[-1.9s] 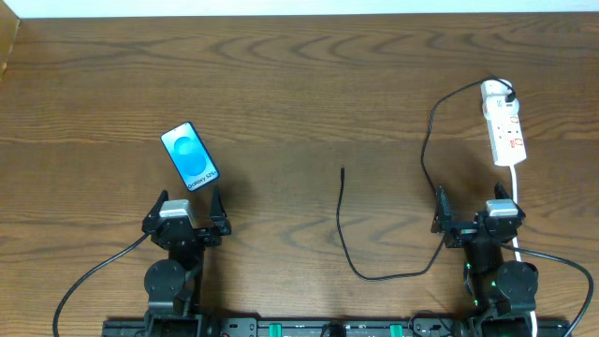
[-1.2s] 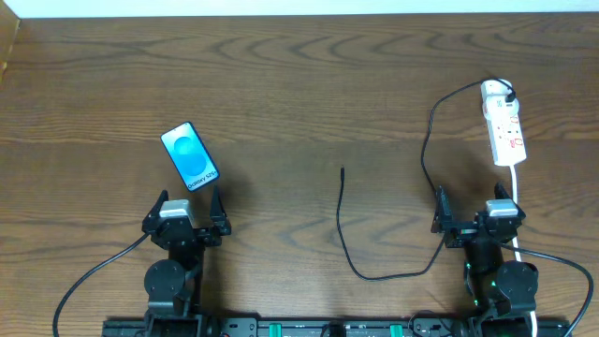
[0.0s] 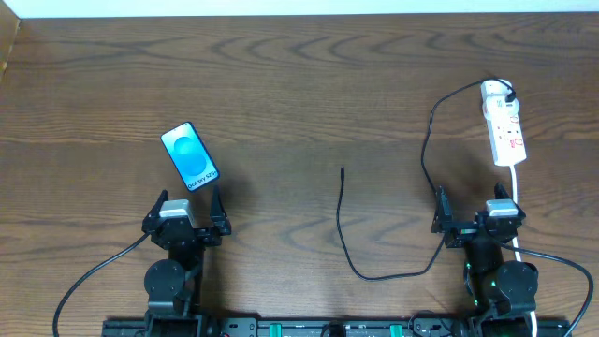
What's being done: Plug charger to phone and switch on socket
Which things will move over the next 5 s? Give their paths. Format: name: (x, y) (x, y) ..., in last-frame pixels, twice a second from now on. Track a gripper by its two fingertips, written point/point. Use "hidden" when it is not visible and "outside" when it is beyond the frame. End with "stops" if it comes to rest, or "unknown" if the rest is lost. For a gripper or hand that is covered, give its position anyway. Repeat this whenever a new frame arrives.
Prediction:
robot's left gripper: (168, 192)/(215, 188) (168, 192)/(215, 189) (168, 192)/(215, 188) (170, 191)/(217, 189) (172, 192)/(219, 190) (167, 177)/(215, 175) (167, 156)/(216, 154) (165, 147)/(214, 142) (168, 150)/(212, 144) (165, 151)/(216, 141) (149, 152)/(192, 129)

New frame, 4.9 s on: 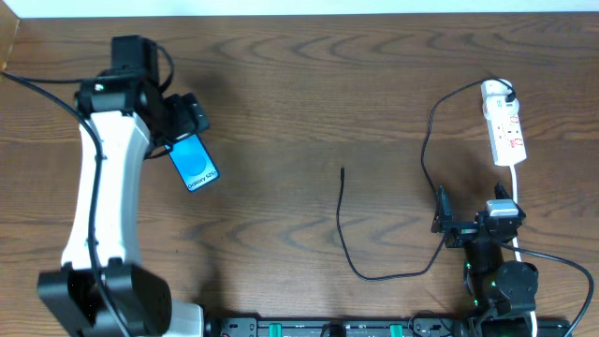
robot's left gripper: (154, 144)/(199, 123) (153, 156)/(194, 134) (163, 162)/(201, 142) (166, 157)/(203, 138) (168, 162)/(205, 142) (168, 158)/(204, 139) (171, 163)/(207, 144) stops

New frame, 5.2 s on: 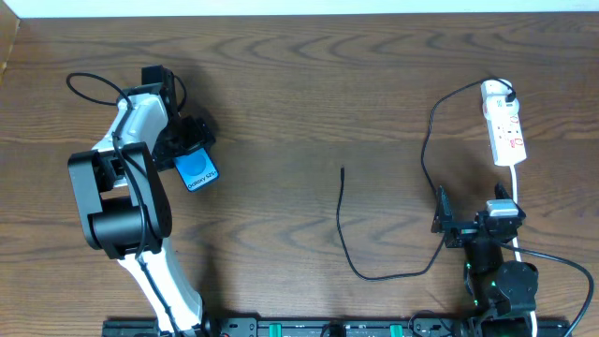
blue-screen smartphone: (190, 156) (190, 156) (190, 156) (190, 156) (190, 156) (190, 156) (190, 156) (190, 156) (190, 156) (197, 150) (220, 135)
robot's left gripper: (173, 164)/(206, 147) (173, 165)/(206, 147) (174, 168)/(207, 150) (175, 168)/(207, 152) (176, 168)/(206, 152) (177, 167)/(205, 153) (178, 167)/(204, 153) (178, 167)/(204, 153) (178, 168)/(204, 154) (174, 160)/(201, 146) (188, 154)/(213, 137)

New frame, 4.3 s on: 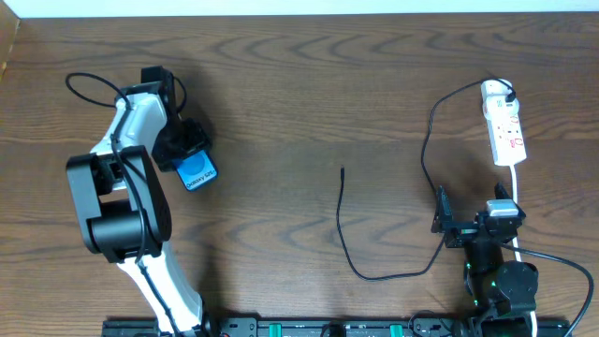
blue-screen smartphone: (189, 155) (212, 140) (236, 125) (255, 113) stops
robot's left gripper: (177, 165)/(203, 151) (175, 157)/(202, 141) (228, 140)/(245, 120) (253, 125)/(256, 98) (255, 127)/(255, 93) stops

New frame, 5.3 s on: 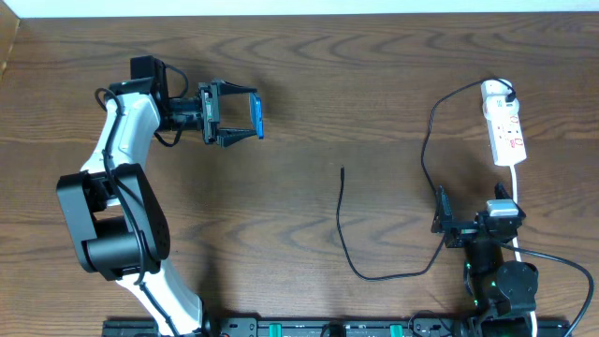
blue-screen smartphone: (256, 113) (256, 113) (256, 113) (257, 114) (259, 114) (259, 114) (259, 114) (262, 115) (267, 112) (273, 106) (282, 103)
robot's left gripper: (256, 127)/(255, 92) (256, 127)/(255, 92) (256, 127)/(255, 92) (257, 127)/(255, 92) (259, 127)/(258, 93) (259, 128)/(258, 94) (259, 128)/(258, 94) (263, 129)/(264, 94) (264, 128)/(266, 95) (275, 116)/(279, 84) (281, 116)/(285, 84)

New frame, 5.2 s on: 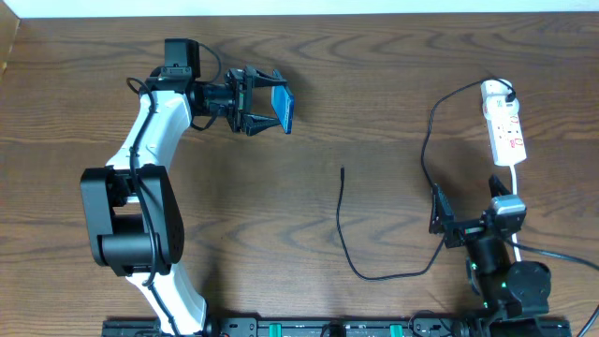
blue-screen smartphone: (283, 102) (295, 105) (308, 109) (320, 112) (347, 121) (364, 126) (378, 130) (380, 131) (382, 131) (390, 124) (406, 99)
robot's left gripper: (281, 116)/(285, 84) (280, 117)/(285, 85) (297, 119)/(306, 89) (321, 124)/(333, 95) (344, 130)/(359, 102) (356, 136)/(372, 109) (371, 138)/(388, 111) (370, 138)/(388, 111) (370, 137)/(387, 110) (360, 131)/(383, 97) (346, 109)/(372, 77)
robot's right gripper: (435, 187)/(487, 178) (402, 157)/(445, 140) (370, 142)/(395, 131) (363, 146)/(390, 141) (360, 144)/(393, 142) (360, 132)/(391, 133) (367, 130)/(388, 131) (374, 130)/(382, 131) (380, 130)/(380, 130) (397, 124)/(397, 124) (409, 103)/(409, 103)

